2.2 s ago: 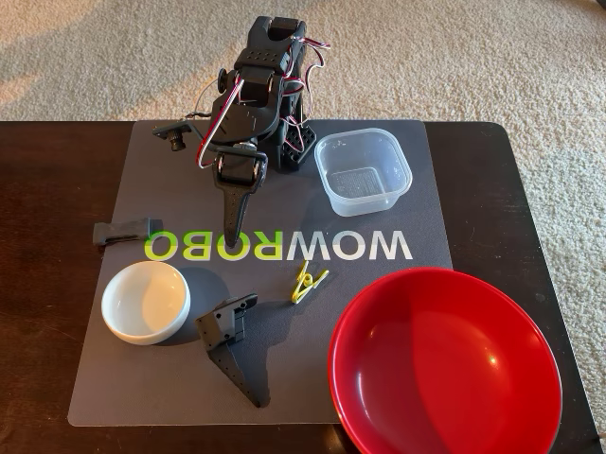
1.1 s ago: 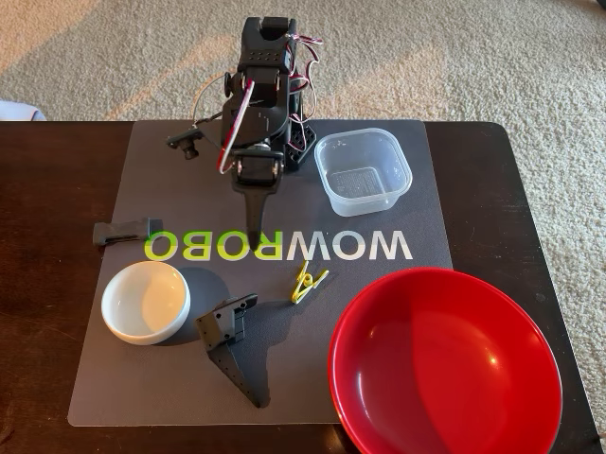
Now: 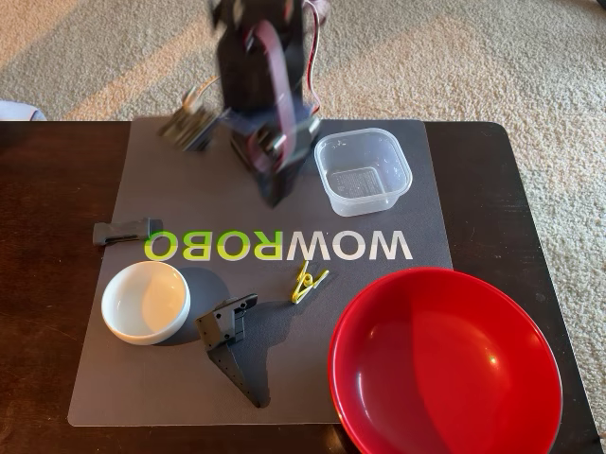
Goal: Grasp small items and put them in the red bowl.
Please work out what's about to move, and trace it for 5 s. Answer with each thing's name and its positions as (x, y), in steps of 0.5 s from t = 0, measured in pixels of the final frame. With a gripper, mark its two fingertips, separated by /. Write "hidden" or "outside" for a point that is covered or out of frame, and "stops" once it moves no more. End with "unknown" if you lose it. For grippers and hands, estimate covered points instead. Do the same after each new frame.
clear plastic container: (364, 172) (364, 172) (364, 172) (373, 184) (388, 218) (418, 325) (440, 388) stops
black robot gripper: (270, 204)/(275, 206) (286, 193)/(305, 193) (303, 182)/(336, 180) (317, 190)/(343, 184) (331, 215)/(346, 210) (338, 293)/(366, 310) (297, 315)/(328, 339) (235, 280)/(244, 289) (226, 296)/(247, 310) (218, 311)/(246, 329) (226, 317)/(239, 329)

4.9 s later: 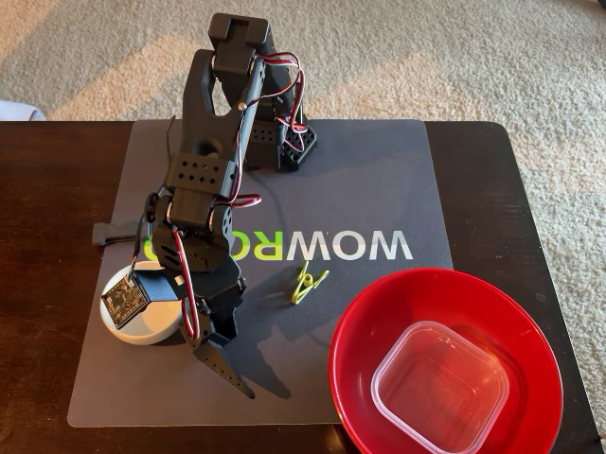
clear plastic container: (440, 388) (440, 388) (440, 388) (433, 372) stops
black pointed plastic part: (217, 341) (276, 318) (447, 395) (429, 393) stops
yellow wire clip: (308, 283) (308, 283) (308, 283) (308, 283) (308, 283) (322, 288) (327, 289) (331, 294) (336, 308) (335, 309) (339, 273)
black robot gripper: (214, 323)/(228, 337) (273, 292)/(283, 299) (415, 361)/(427, 373) (407, 336)/(464, 362) (267, 246)/(305, 275) (307, 275)/(323, 284) (317, 281)/(330, 286) (317, 282)/(339, 289) (312, 284)/(354, 298) (325, 308)/(340, 313) (319, 288)/(328, 291)

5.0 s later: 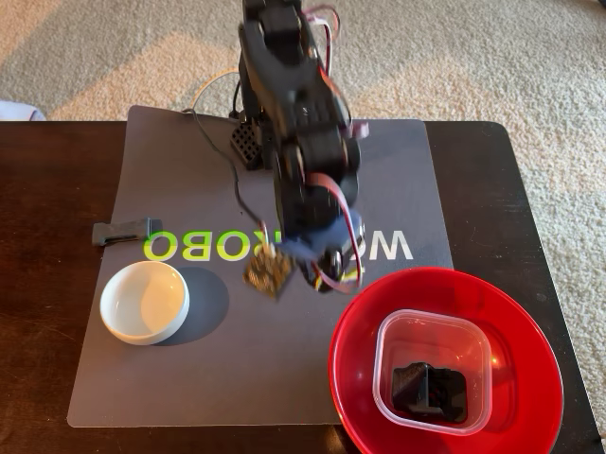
black pointed plastic part: (429, 393) (429, 393) (429, 393) (429, 393) (429, 393) (429, 393) (429, 393) (429, 393) (429, 393) (422, 395) (416, 395)
yellow wire clip: (339, 273) (380, 290) (419, 343) (427, 354) (427, 354) (427, 354) (427, 354) (427, 354) (427, 354) (426, 356) hidden
small white bowl: (146, 303) (146, 303) (146, 303) (146, 303) (146, 303) (146, 303) (188, 296) (259, 285) (451, 305) (459, 344) (453, 358)
black robot gripper: (319, 288)/(328, 291) (338, 299)/(347, 304) (373, 299)/(417, 326) (235, 247)/(251, 274) (158, 239)/(153, 268) (148, 267)/(144, 288) (182, 269)/(181, 281) (245, 252)/(247, 260) (408, 281)/(416, 289) (410, 302)/(443, 323) (310, 262)/(347, 295)

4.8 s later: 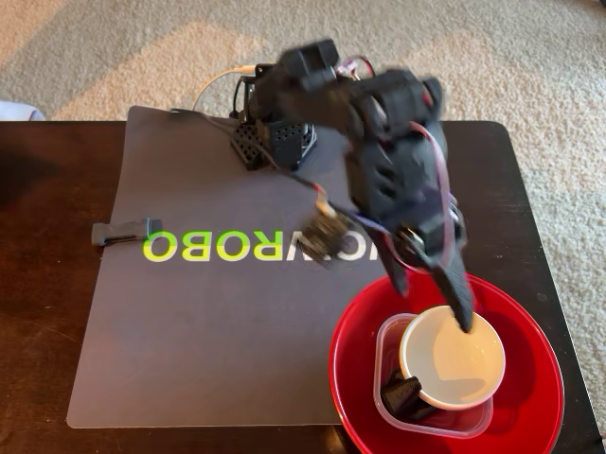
dark gray plastic clip: (122, 232) (122, 232) (122, 232) (122, 232) (146, 233) (176, 234) (300, 235) (405, 249) (389, 309) (365, 343) (355, 355)
black robot gripper: (402, 295)/(467, 332) (172, 212)/(169, 238) (154, 220)/(151, 246) (135, 228)/(133, 254) (155, 232)/(155, 252) (184, 234)/(187, 248) (301, 230)/(311, 241) (401, 240)/(417, 253) (387, 302)/(402, 314) (369, 317)/(410, 352) (286, 248)/(320, 292)

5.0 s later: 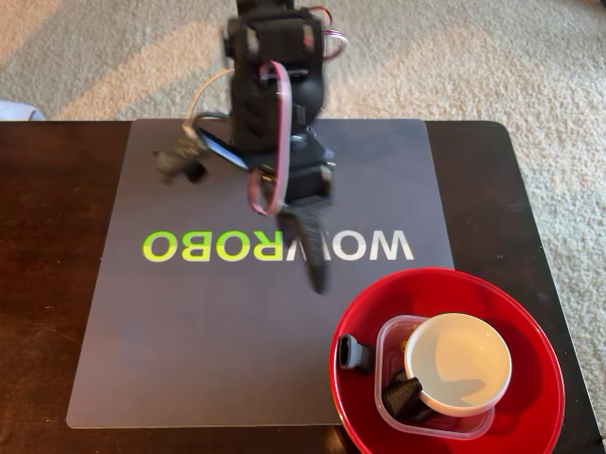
black robot gripper: (286, 248)/(320, 292) (249, 240)/(270, 289) (245, 238)/(254, 268) (248, 236)/(251, 248) (248, 237)/(250, 245) (248, 238)/(250, 246) (247, 250)/(248, 259) (245, 267)/(246, 279) (246, 271)/(246, 284) (245, 275)/(246, 286) (245, 276)/(245, 286)

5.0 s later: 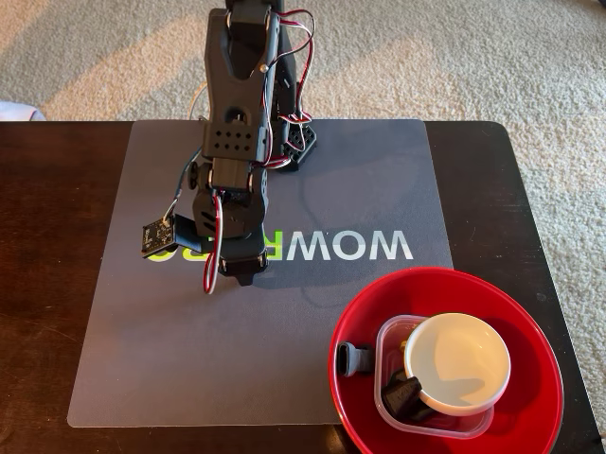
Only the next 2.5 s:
black robot gripper: (245, 276)/(245, 286) (250, 255)/(251, 264) (248, 242)/(249, 247) (239, 241)/(242, 245) (238, 245)/(245, 247) (240, 247)/(248, 249)

